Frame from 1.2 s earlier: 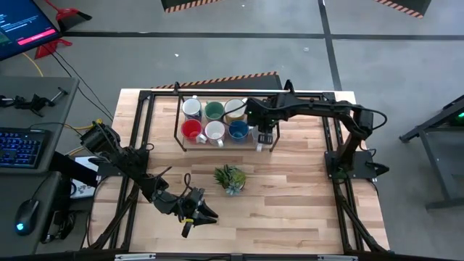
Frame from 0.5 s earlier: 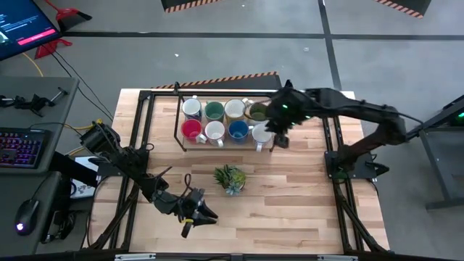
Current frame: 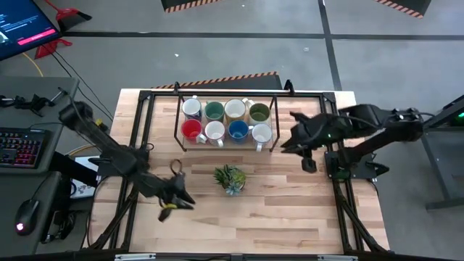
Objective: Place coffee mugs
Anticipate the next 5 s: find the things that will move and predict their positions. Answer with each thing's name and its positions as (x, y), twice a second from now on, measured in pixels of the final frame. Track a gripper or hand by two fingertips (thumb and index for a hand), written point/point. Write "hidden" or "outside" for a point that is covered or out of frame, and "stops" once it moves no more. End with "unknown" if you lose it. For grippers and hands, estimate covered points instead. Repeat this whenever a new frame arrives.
robot's left gripper: (197, 207)/(196, 211) (180, 180)/(179, 184) (179, 174)/(178, 178) (180, 168)/(179, 172) (180, 169)/(179, 173) (180, 169)/(179, 173) (180, 169)/(179, 173) (180, 169)/(179, 173) (180, 169)/(179, 173) (180, 169)/(179, 173) (177, 161)/(176, 165)
robot's right gripper: (282, 150)/(282, 147) (276, 165)/(276, 162) (274, 169)/(274, 167) (275, 167)/(274, 165) (274, 162)/(274, 159) (282, 158)/(282, 155) (286, 154)/(286, 152) (291, 151)/(291, 149) stops

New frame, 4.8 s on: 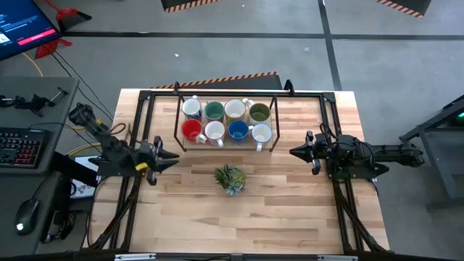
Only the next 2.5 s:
hand on the right: outside outside outside outside (2, 219)/(10, 201) (9, 224)/(22, 203)
robot's left gripper: (180, 158)/(179, 162) (180, 150)/(179, 155) stops

